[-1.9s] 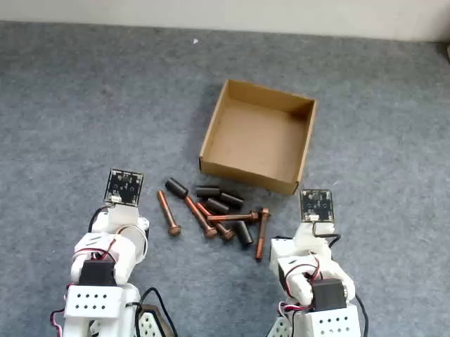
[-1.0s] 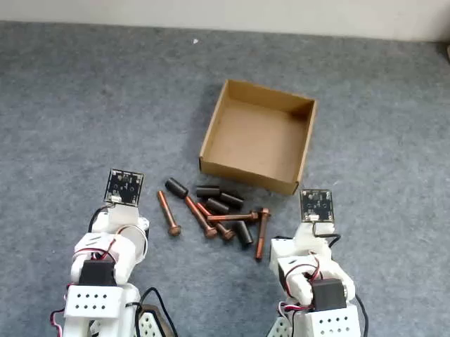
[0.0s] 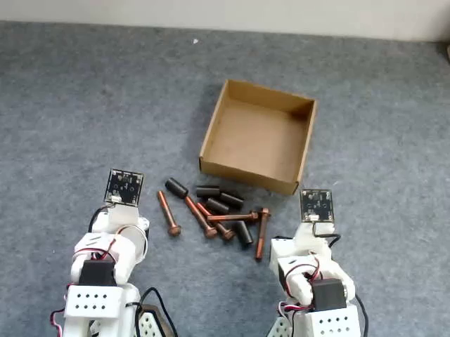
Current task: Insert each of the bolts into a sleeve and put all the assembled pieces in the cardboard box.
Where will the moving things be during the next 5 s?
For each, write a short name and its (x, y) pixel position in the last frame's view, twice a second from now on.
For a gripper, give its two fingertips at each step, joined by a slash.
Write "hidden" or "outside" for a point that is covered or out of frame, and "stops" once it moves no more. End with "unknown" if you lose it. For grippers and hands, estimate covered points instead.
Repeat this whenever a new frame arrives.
left gripper: (127, 232)/(134, 233) (107, 228)/(114, 228) stops
right gripper: (297, 242)/(304, 242) (300, 235)/(310, 235) (285, 214)/(303, 211) (257, 220)/(276, 212) (235, 225)/(255, 214) (234, 229)/(255, 217) (234, 232)/(256, 220) (233, 234)/(256, 223) (232, 232)/(257, 225) (229, 229)/(255, 224) (233, 230)/(258, 227)

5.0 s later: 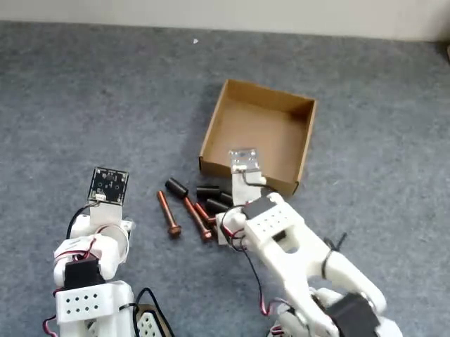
black sleeve: hidden hidden hidden hidden hidden (341, 190) (341, 190) (341, 190) (319, 191) (252, 194) (228, 193)
copper bolt: (233, 216) (233, 216) (233, 216) (233, 216) (233, 216) hidden hidden hidden hidden (162, 135) (144, 144)
left gripper: (110, 227)/(117, 229) (110, 227)/(117, 229) (107, 213)/(117, 217) (122, 201)/(134, 213) (205, 204)/(216, 223) (231, 207)/(240, 225) (234, 208)/(240, 221) (236, 209)/(240, 218) (194, 152)/(204, 159) (154, 123)/(168, 126) (134, 133)/(149, 129)
right gripper: (233, 230)/(258, 227) (238, 232)/(252, 229) (263, 214)/(277, 212) (299, 194)/(313, 194) (335, 192)/(349, 196) (335, 190)/(349, 194) (335, 190)/(349, 194) (335, 190)/(349, 194) (312, 191)/(327, 193) (242, 195)/(260, 189) (214, 196)/(235, 187)

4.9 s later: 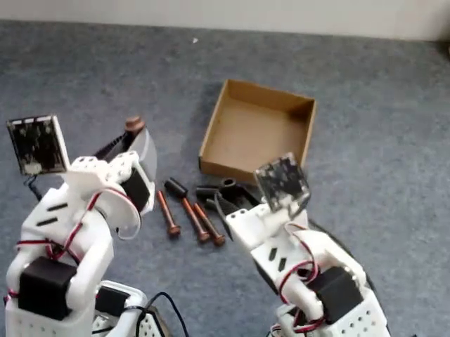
black sleeve: (230, 192) (218, 200) (206, 208) (210, 207) (213, 209) (213, 209) (218, 204) (220, 201) (230, 194) (241, 167) (251, 134)
copper bolt: (139, 143) (162, 151) (185, 160) (190, 159) (205, 172) (205, 175) (209, 194) (220, 197) (232, 196) (243, 172) (254, 142)
left gripper: (129, 131)/(145, 128) (151, 138)/(167, 136) (172, 145)/(189, 144) (176, 145)/(193, 144) (195, 157)/(212, 157) (193, 159)/(210, 159) (194, 178)/(212, 177) (203, 180)/(219, 185) (183, 188)/(200, 194) (149, 198)/(170, 203) (114, 210)/(139, 211)
right gripper: (216, 194)/(238, 185) (206, 203)/(226, 191) (195, 212)/(213, 197) (198, 211)/(217, 196) (201, 210)/(219, 197) (201, 210)/(219, 197) (206, 205)/(222, 192) (211, 201)/(226, 188) (219, 193)/(237, 182) (230, 168)/(248, 159) (243, 138)/(259, 132)

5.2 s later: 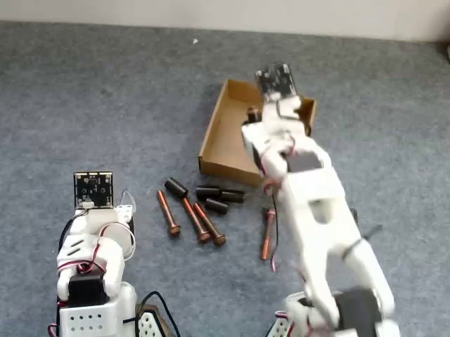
black sleeve: (255, 121) hidden hidden hidden (271, 140) stops
copper bolt: (258, 131) (265, 147) hidden hidden (271, 147) stops
left gripper: (100, 214)/(127, 214) (100, 214)/(127, 214) (83, 219)/(109, 214) (81, 219)/(107, 214) (80, 220)/(106, 214) (79, 220)/(105, 214) (79, 220)/(105, 214) (79, 220)/(105, 214) (79, 220)/(105, 214) (79, 220)/(105, 214) (77, 215)/(103, 209)
right gripper: (247, 126)/(264, 121) (256, 140)/(275, 137) (221, 144)/(242, 133) (198, 166)/(216, 155) (174, 188)/(189, 176) (185, 180)/(199, 170) (215, 188)/(227, 179) (244, 215)/(257, 207) (251, 227)/(264, 219) (253, 226)/(265, 218) (252, 216)/(266, 209)

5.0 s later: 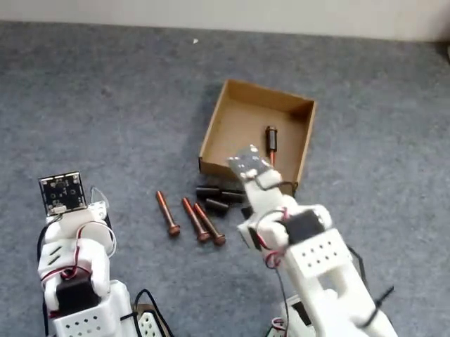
copper bolt: (168, 213) (168, 213) (168, 213) (168, 213) (168, 213) hidden hidden (159, 218) stops
left gripper: (77, 215)/(103, 209) (103, 191)/(124, 205) (112, 183)/(127, 204) (139, 197)/(141, 221) (162, 203)/(157, 225) (170, 206)/(162, 223) (165, 212)/(162, 221) (162, 210)/(159, 223) (156, 205)/(157, 221) (154, 208)/(156, 221) (154, 209)/(156, 218)
right gripper: (252, 216)/(266, 209) (273, 209)/(288, 206) (279, 207)/(294, 204) stops

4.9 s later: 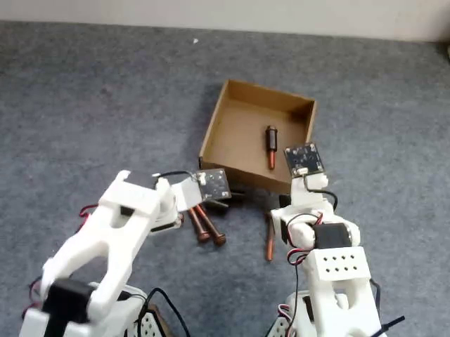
black sleeve: (286, 205) (280, 196) (274, 186) (254, 182) (220, 188) (217, 196) (217, 201) (219, 200) (222, 199) (229, 193) (234, 188)
copper bolt: (159, 219) hidden hidden hidden (160, 150) (200, 157) (212, 166) (213, 172) (219, 184) (227, 184) (233, 185)
left gripper: (155, 214)/(156, 223) (151, 190)/(156, 197) (148, 166)/(157, 171) (144, 145)/(157, 148) (149, 134)/(167, 134) (189, 138)/(207, 139) (202, 145)/(220, 148) (202, 152)/(220, 155) (204, 163)/(223, 166) (197, 162)/(215, 167) (191, 162)/(208, 168)
right gripper: (279, 209)/(294, 205) (272, 200)/(288, 196) (265, 192)/(283, 186) (244, 189)/(262, 181) (210, 193)/(227, 183) (207, 201)/(225, 189) (208, 204)/(224, 191) (210, 203)/(227, 189) (213, 200)/(229, 188) (218, 195)/(235, 184) (223, 191)/(240, 180)

